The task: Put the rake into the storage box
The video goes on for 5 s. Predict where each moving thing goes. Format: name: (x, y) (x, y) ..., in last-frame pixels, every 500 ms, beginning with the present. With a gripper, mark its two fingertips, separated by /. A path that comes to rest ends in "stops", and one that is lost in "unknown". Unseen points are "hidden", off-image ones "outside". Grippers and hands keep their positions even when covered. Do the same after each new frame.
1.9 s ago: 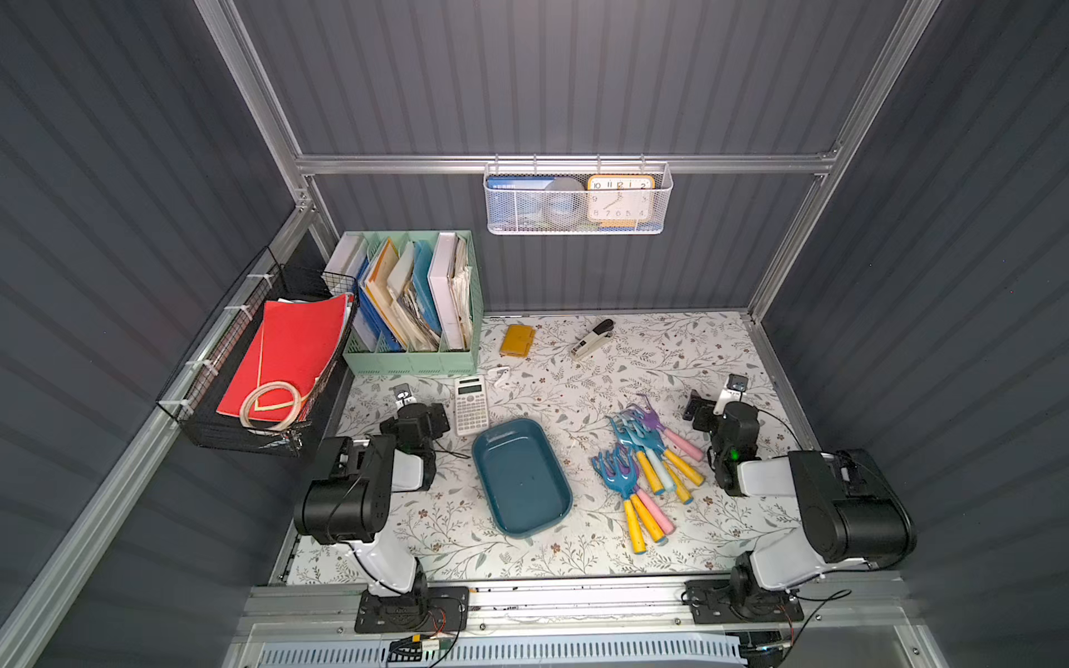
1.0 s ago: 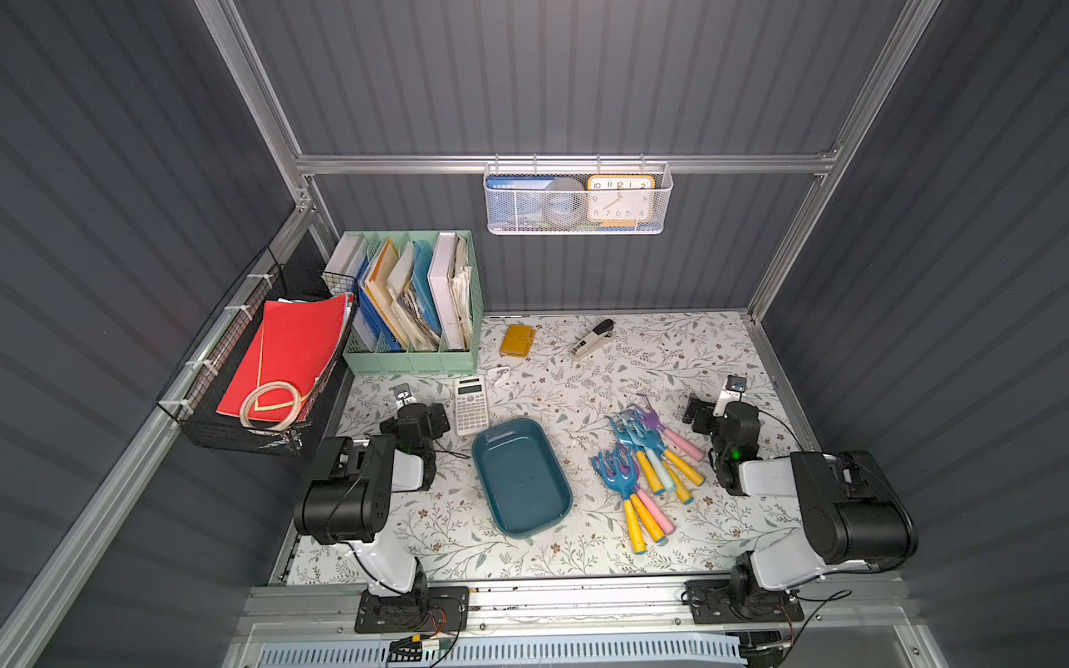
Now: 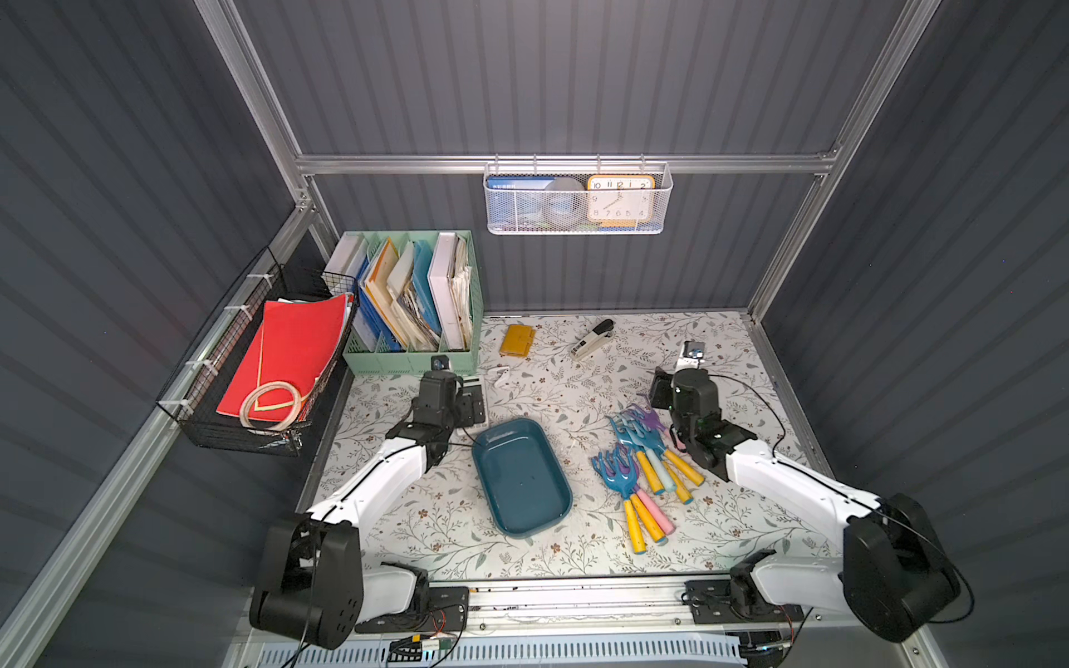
teal storage box: (521, 478) (523, 478) (527, 428) (536, 412) stops
blue rake with yellow handle: (628, 503) (628, 503) (628, 503) (628, 503) (628, 502) (627, 499) (610, 450) (579, 380) (566, 385) (554, 387) (549, 400)
robot's left gripper: (436, 401)/(476, 397) (475, 459)/(493, 456) (495, 404)/(497, 404) (504, 380)/(537, 378) (496, 362)/(531, 354) (484, 371)/(520, 361) (493, 360)/(529, 353) (522, 354)/(552, 351) (531, 359)/(555, 356) (532, 358)/(548, 355) (544, 365)/(544, 365)
robot's right gripper: (657, 369)/(682, 371) (649, 379)/(675, 379) (651, 383)/(675, 384) (625, 437)/(647, 432) (625, 515)/(644, 508) (622, 536)/(638, 531) (618, 496)/(627, 493) (577, 406)/(585, 404) (561, 409)/(569, 407) (550, 407)/(558, 406) (547, 420)/(555, 419)

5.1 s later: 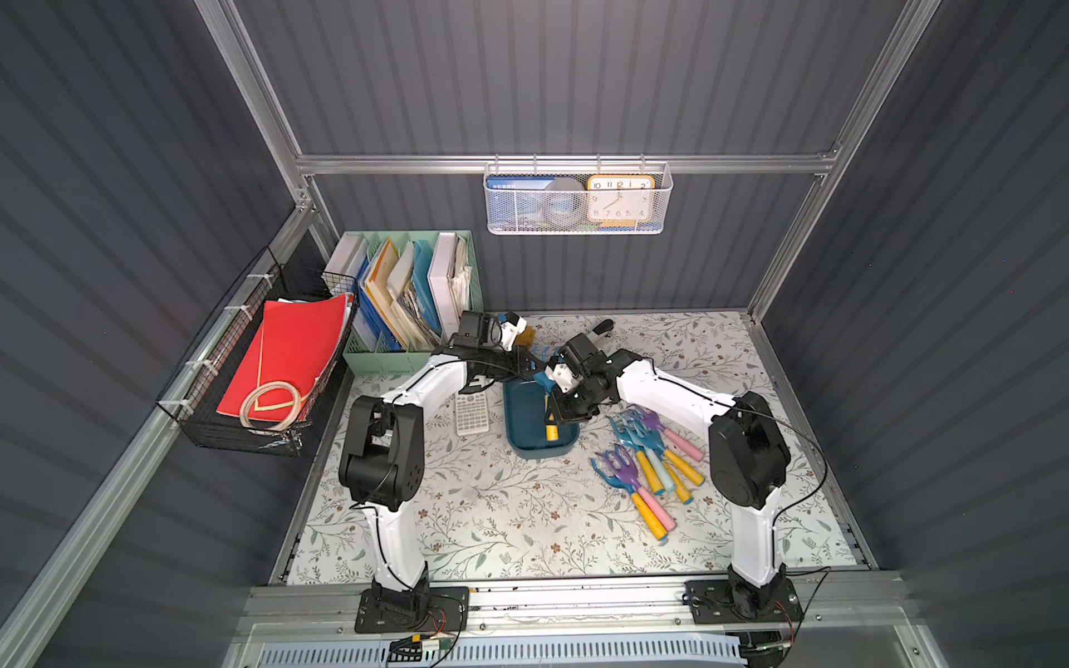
blue rake with yellow handle: (548, 402) (538, 416) stops
purple fork with pink handle: (638, 491) (638, 491) (638, 491) (638, 491) (638, 486) (629, 480) (620, 445) (588, 409) (558, 401) (547, 403) (541, 411)
blue claw with yellow handle: (631, 498) (631, 498) (631, 498) (631, 498) (630, 495) (620, 487) stops
robot's left gripper: (543, 367)/(544, 367) (535, 393)/(536, 393) (527, 380)/(543, 375) (523, 364)/(540, 358) (523, 364)/(540, 357) (523, 365)/(540, 358) (533, 366)/(552, 358) (546, 366)/(558, 359) (548, 369)/(555, 365) (549, 367)/(550, 366) (542, 388)/(543, 388)
robot's right gripper: (546, 422)/(558, 419) (572, 394)/(599, 389) (608, 456)/(634, 451) (620, 491)/(637, 489) (622, 480)/(639, 479) (625, 476)/(631, 476) (616, 444)/(622, 444) (582, 400)/(588, 400) (550, 393)/(555, 392) (549, 391)/(564, 390) (570, 396)/(587, 395)

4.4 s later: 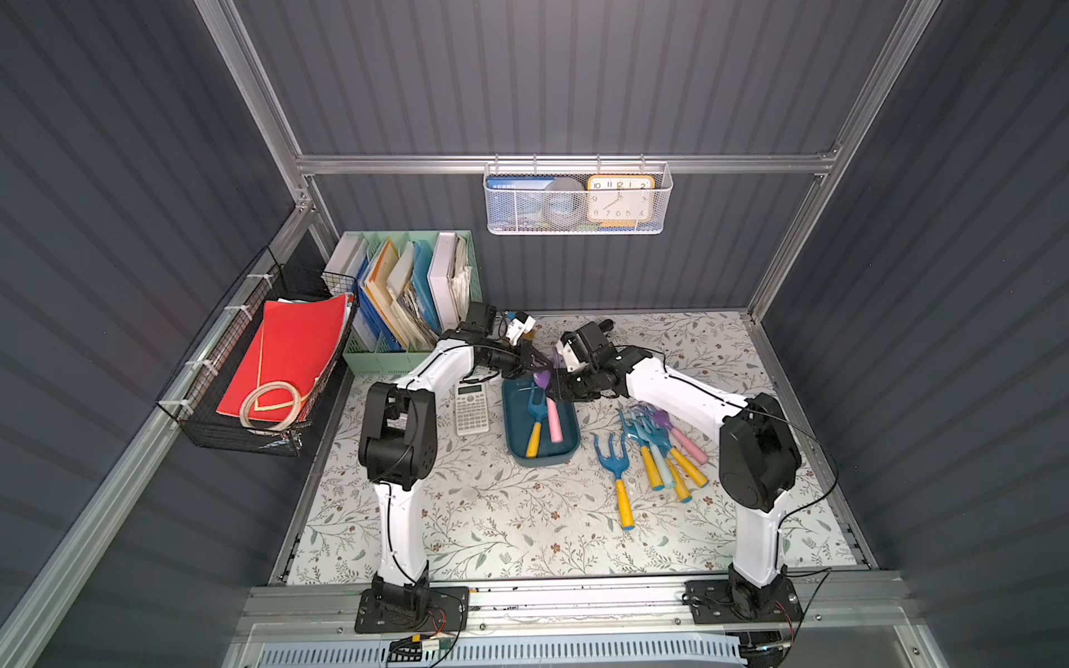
purple fork with pink handle: (548, 402) (541, 410) (535, 417) stops
blue claw with yellow handle: (618, 481) (618, 481) (618, 481) (618, 481) (614, 481) (600, 415) (580, 396) (560, 396) (547, 405) (536, 418) (537, 419)
robot's left gripper: (551, 367)/(552, 366) (541, 387)/(542, 387) (531, 398)/(550, 390) (503, 372)/(529, 365) (503, 376)/(531, 368) (530, 379)/(555, 367) (546, 370)/(563, 359) (553, 369)/(559, 365) (546, 378)/(548, 377) (537, 395)/(539, 394) (526, 404)/(541, 398)
robot's right gripper: (547, 393)/(561, 392) (569, 393)/(585, 392) (580, 407)/(598, 406) (614, 479)/(633, 476) (617, 499)/(621, 498) (598, 425)/(605, 424) (578, 411)/(584, 411) (552, 403)/(558, 402) (550, 413)/(563, 410) (557, 415)/(570, 413) (560, 418)/(574, 415)

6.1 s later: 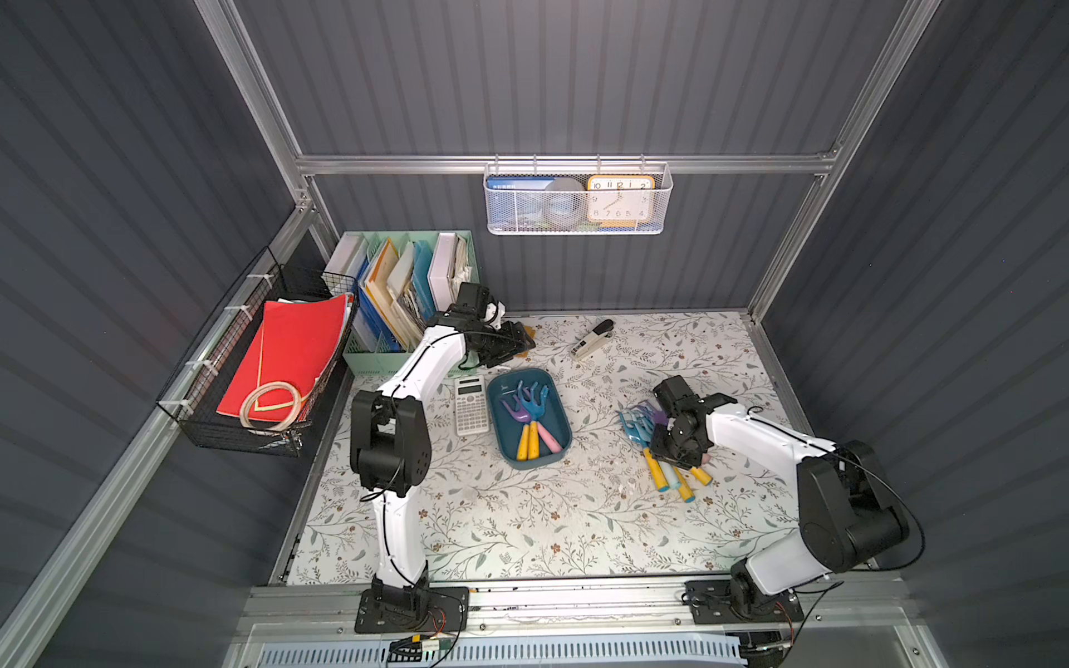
blue fork with yellow handle: (676, 453) (666, 458) (665, 458) (665, 458) (660, 456) (658, 429) (607, 410) (596, 401) (581, 391) (565, 400) (556, 405)
blue rake with yellow handle: (645, 451) (636, 444) (636, 444) (636, 444) (643, 441) (638, 434) (614, 412) stops
pale blue hand fork: (655, 448) (646, 444) (646, 444) (646, 444) (648, 443) (646, 436) (594, 420) (569, 419) stops
purple rake with pink handle: (675, 434) (680, 441) (678, 439) (678, 439) (700, 444) stops
robot's left gripper: (513, 355)/(534, 345) (515, 357)/(536, 347) (518, 360)/(538, 349) (519, 361)/(539, 350) (520, 364)/(540, 353) (530, 364)/(550, 351) (543, 370)/(557, 358) (544, 369)/(557, 357) (545, 369)/(557, 357) (547, 367)/(554, 360) (545, 375)/(546, 375)
robot's right gripper: (655, 457)/(669, 460) (641, 458)/(649, 461) (644, 450)/(657, 454) (657, 451)/(673, 457) (653, 465)/(660, 469) (652, 438)/(660, 441) (584, 416)/(591, 416) (605, 419)/(613, 419) (577, 400)/(584, 399) (554, 406)/(561, 405) (550, 406)/(567, 404)

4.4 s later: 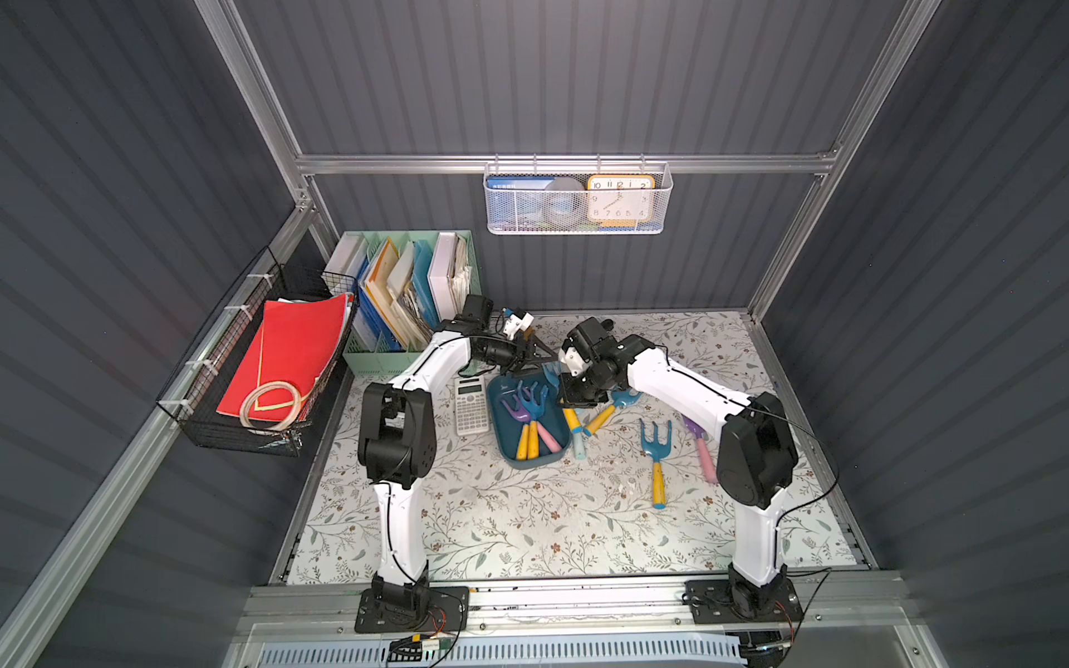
blue fork with yellow handle: (566, 399) (558, 404) (549, 409) (541, 417) stops
blue rake with yellow handle: (611, 412) (611, 412) (611, 412) (611, 412) (611, 412) (611, 412) (614, 417) (602, 402) (572, 389) (549, 398) (545, 407)
robot's left gripper: (546, 368)/(557, 358) (547, 370)/(548, 369) (538, 379)/(539, 379) (528, 395)/(537, 389) (514, 381)/(532, 373) (492, 368)/(516, 360) (492, 363)/(517, 353) (517, 354)/(539, 340) (528, 357)/(547, 346) (537, 364)/(541, 362) (534, 375)/(537, 373)
robot's right gripper: (556, 405)/(563, 404) (550, 409)/(563, 407) (558, 406)/(576, 404) (562, 410)/(579, 407) (576, 414)/(597, 413) (593, 414)/(613, 418) (601, 428)/(616, 430) (604, 435)/(612, 436) (568, 401)/(575, 402) (546, 409)/(553, 409) (550, 416)/(564, 414)

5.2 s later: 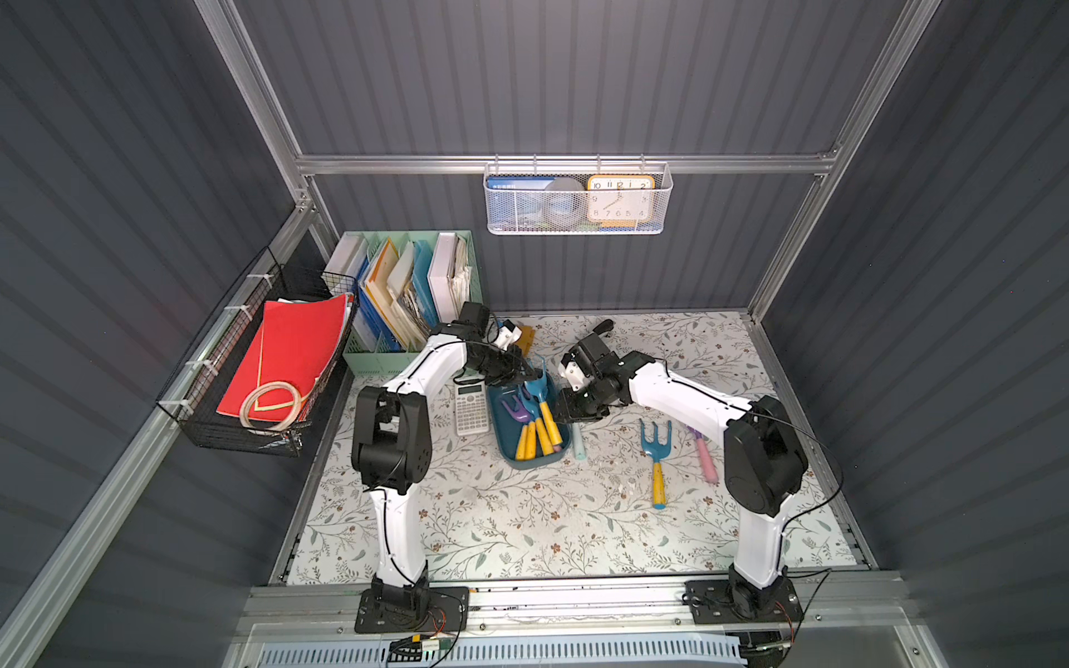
pale blue hand fork: (576, 417) (576, 417) (576, 417) (576, 417) (576, 419) (575, 421) (585, 397) (594, 375) (552, 386) (542, 396) (526, 421)
robot's left gripper: (533, 378)/(536, 377) (528, 394)/(540, 388) (509, 371)/(529, 364) (491, 358)/(516, 350) (491, 360)/(517, 351) (492, 362)/(517, 354) (502, 363)/(529, 352) (517, 368)/(541, 355) (526, 367)/(545, 355) (536, 362)/(536, 362) (518, 391)/(518, 391)
robot's right gripper: (554, 419)/(568, 417) (558, 424)/(572, 423) (565, 431)/(581, 428) (568, 432)/(584, 430) (586, 405)/(602, 405) (573, 443)/(587, 442) (585, 448)/(594, 446) (590, 407)/(598, 408) (554, 412)/(561, 412) (547, 421)/(554, 420) (551, 418)/(564, 416)

